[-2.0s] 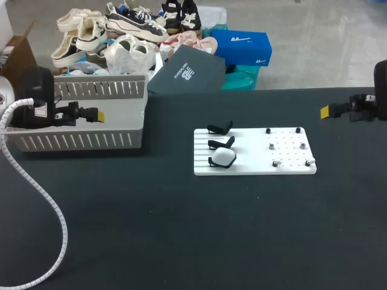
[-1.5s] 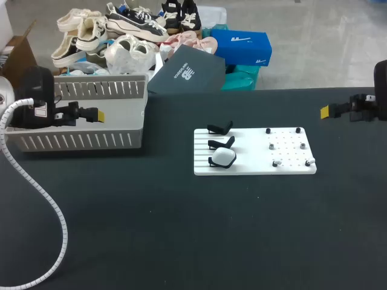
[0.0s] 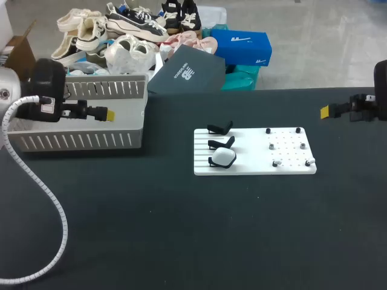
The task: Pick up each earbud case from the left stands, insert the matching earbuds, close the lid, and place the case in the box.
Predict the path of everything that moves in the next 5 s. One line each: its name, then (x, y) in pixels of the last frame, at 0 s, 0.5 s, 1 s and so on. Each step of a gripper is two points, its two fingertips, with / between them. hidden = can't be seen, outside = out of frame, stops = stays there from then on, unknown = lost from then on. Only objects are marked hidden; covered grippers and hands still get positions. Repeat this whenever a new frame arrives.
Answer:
robot's left gripper: (87, 115)/(113, 117) (112, 95)/(130, 111) (142, 99)/(147, 124) (170, 112)/(168, 137) (183, 126)/(182, 146) (194, 140)/(194, 157) (204, 145)/(204, 158) (207, 148)/(208, 161) (213, 148)/(213, 160) (218, 149)/(219, 161) (219, 151)/(220, 163)

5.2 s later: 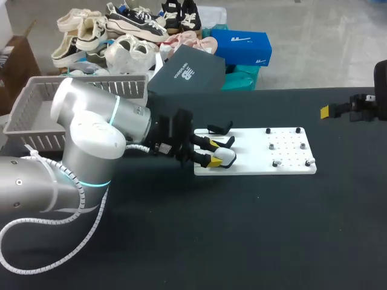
white earbud case: (223, 157) (223, 157) (221, 150) (221, 143) (225, 135) (225, 132) (225, 133) (229, 135) (233, 138) stops
robot's left gripper: (219, 151)/(220, 163) (221, 152)/(222, 164) (221, 153)/(221, 160) (218, 142)/(218, 149) (223, 132)/(222, 140) (225, 131)/(224, 139) (223, 132)/(223, 140) (225, 137)/(226, 145) (233, 141)/(233, 149) stops
robot's right gripper: (324, 115)/(351, 117) (324, 115)/(351, 117) (324, 115)/(351, 117) (324, 115)/(351, 117) (324, 115)/(351, 117) (324, 115)/(351, 117) (324, 115)/(351, 117) (324, 115)/(351, 117) (316, 127)/(341, 125) (296, 142)/(320, 132) (278, 152)/(303, 138)

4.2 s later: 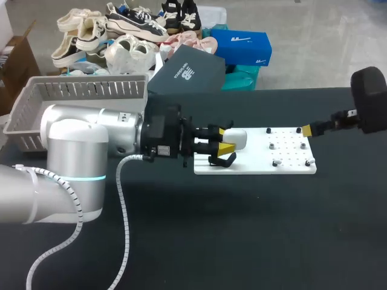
robot's right gripper: (306, 132)/(331, 127) (290, 149)/(314, 137) (271, 152)/(296, 138) (254, 150)/(280, 138) (241, 149)/(268, 137) (239, 145)/(266, 134) (239, 143)/(266, 132) (239, 140)/(266, 130) (238, 132)/(266, 121) (242, 125)/(270, 114) (284, 139)/(314, 130)

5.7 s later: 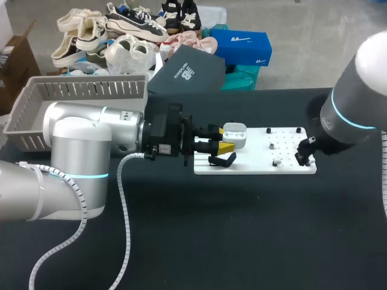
white earbud: (311, 161) (311, 161) (311, 161) (311, 161) hidden hidden hidden hidden hidden hidden (258, 123)
robot's right gripper: (304, 162)/(333, 151) (305, 164)/(328, 155) (308, 163)/(322, 157) (310, 162)/(319, 159) (311, 162)/(316, 160) (308, 145)/(313, 143) (287, 126)/(292, 123) (268, 122)/(274, 120) (251, 127)/(257, 125) (254, 123)/(260, 121) (258, 126)/(264, 126)

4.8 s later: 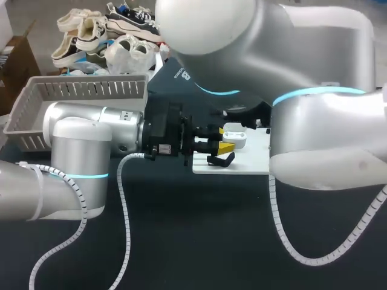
white earbud: (258, 123) hidden hidden hidden (250, 125) (248, 124) (244, 124) (243, 124) (243, 124) (241, 125) (240, 129)
robot's right gripper: (259, 125)/(265, 124) (256, 125)/(262, 125) (257, 130)/(263, 130) (253, 127)/(258, 128) (252, 126)/(257, 127) (251, 129)/(256, 130) (247, 125)/(252, 126) (244, 125)/(249, 127) (245, 124)/(249, 126) (243, 126)/(247, 127) (242, 129)/(246, 130)

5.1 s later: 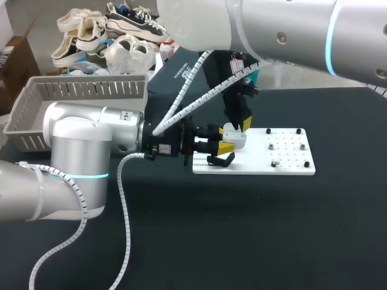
robot's right gripper: (242, 129)/(245, 131) (242, 131)/(245, 132) (242, 132)/(246, 133) (238, 132)/(248, 136) (238, 119)/(248, 124) (259, 117)/(279, 129) (271, 117)/(307, 133) (279, 120)/(320, 133) (281, 121)/(320, 133) (277, 133)/(317, 138) (271, 143)/(308, 153)

